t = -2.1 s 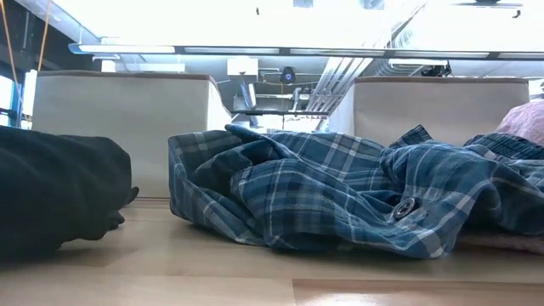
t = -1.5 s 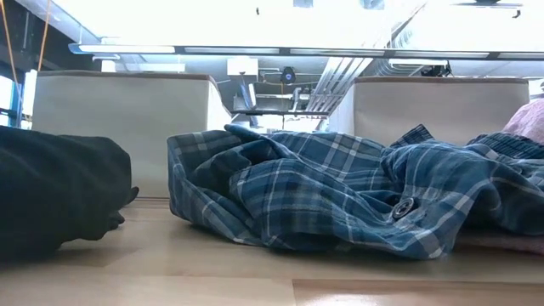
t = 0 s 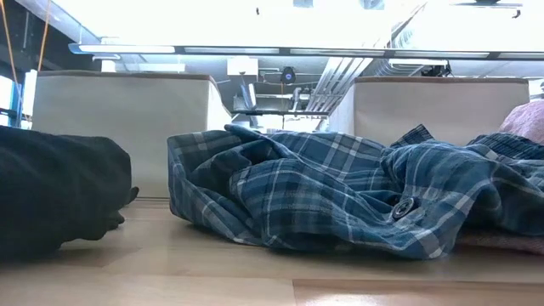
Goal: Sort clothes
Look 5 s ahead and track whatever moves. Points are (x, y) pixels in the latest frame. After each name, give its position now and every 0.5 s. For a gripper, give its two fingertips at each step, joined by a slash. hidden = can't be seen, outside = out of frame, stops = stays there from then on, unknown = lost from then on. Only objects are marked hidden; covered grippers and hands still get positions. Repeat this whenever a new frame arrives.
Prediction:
white sock: hidden (374, 17) (394, 50) (416, 85) hidden hidden hidden hidden hidden hidden hidden
robot's right gripper: outside outside (389, 3)/(389, 3) (417, 93)/(417, 93) (418, 141)/(420, 141) (402, 117)/(417, 119) (383, 57)/(396, 64) outside/(388, 2) outside outside outside/(537, 1)

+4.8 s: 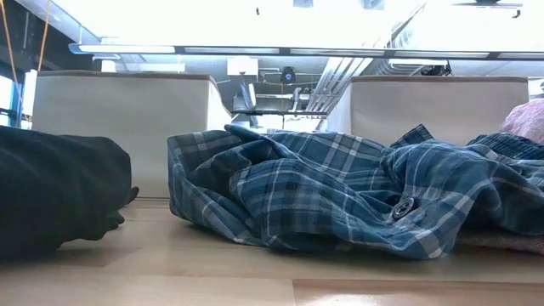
blue plaid pants: (361, 192) (361, 192) (361, 192) (357, 192) (353, 192) (321, 191) (253, 188) (240, 183) (252, 173) (259, 167) (259, 167)
pink garment: (525, 174) (525, 174) (525, 174) (525, 175) (525, 176) (514, 177) (457, 154) (403, 101) (338, 57) (323, 31) (381, 35)
robot's right gripper: outside outside/(517, 6) (542, 25)/(529, 52) outside outside outside (517, 59)/(517, 59) outside outside outside outside

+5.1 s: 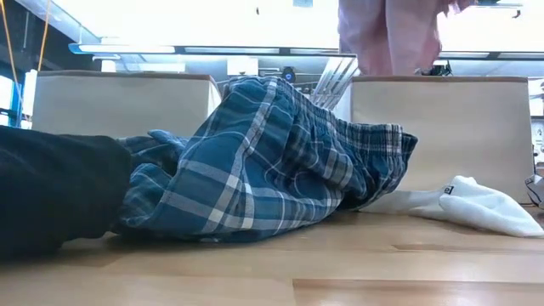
blue plaid pants: (259, 167) (269, 166) (284, 172) (316, 202) stops
pink garment: (393, 36) (408, 54) (421, 68) hidden hidden hidden hidden hidden hidden hidden hidden
robot's right gripper: outside outside (394, 55)/(394, 55) (393, 113)/(394, 113) (409, 166)/(410, 166) (407, 170)/(419, 172) (396, 122)/(412, 126) (369, 40)/(382, 53) outside outside outside

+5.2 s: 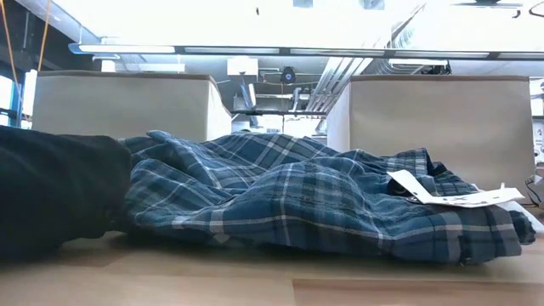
gray sock with tag: (539, 192) (539, 192) (539, 192) (535, 197) (465, 145) (377, 24) (378, 20) (392, 60) hidden hidden hidden
robot's right gripper: outside outside outside outside (448, 142)/(448, 143) (378, 5)/(378, 6) outside (390, 56)/(390, 56) (426, 133)/(430, 134) (404, 96)/(419, 100) (374, 37)/(385, 51)

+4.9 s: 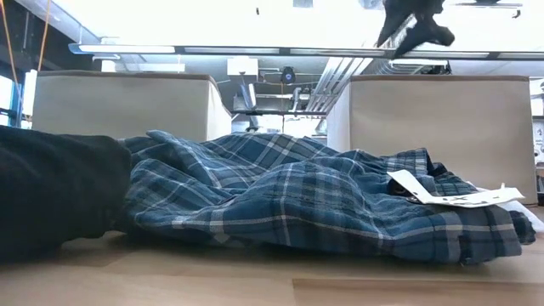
blue plaid pants: (316, 202) (316, 202) (316, 202) (324, 207) (337, 210) (335, 206) (327, 208) stops
white sock with black logo: (463, 207) (463, 207) (466, 207) (493, 186) (529, 153) hidden hidden hidden hidden hidden hidden
robot's right gripper: (379, 50)/(392, 61) (441, 10)/(436, 41) (503, 154)/(489, 164) (508, 228)/(507, 228) outside outside outside (409, 12)/(409, 12) (400, 100)/(401, 100) (409, 165)/(421, 166) (395, 113)/(409, 116)

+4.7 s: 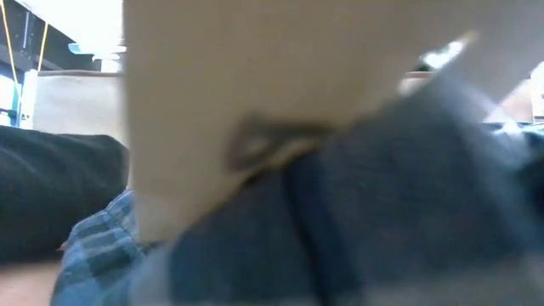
blue plaid pants: (327, 208) (327, 208) (327, 208) (327, 208) (327, 208) (326, 189) (325, 141) (317, 93) (285, 45) (256, 4) (170, 36)
robot's left gripper: outside outside outside outside (271, 117)/(284, 95) (280, 214)/(292, 212) (276, 164)/(276, 164) outside outside outside outside
robot's right gripper: (402, 157)/(416, 158) (397, 81)/(411, 86) (401, 13)/(409, 27) outside outside outside outside outside outside outside outside

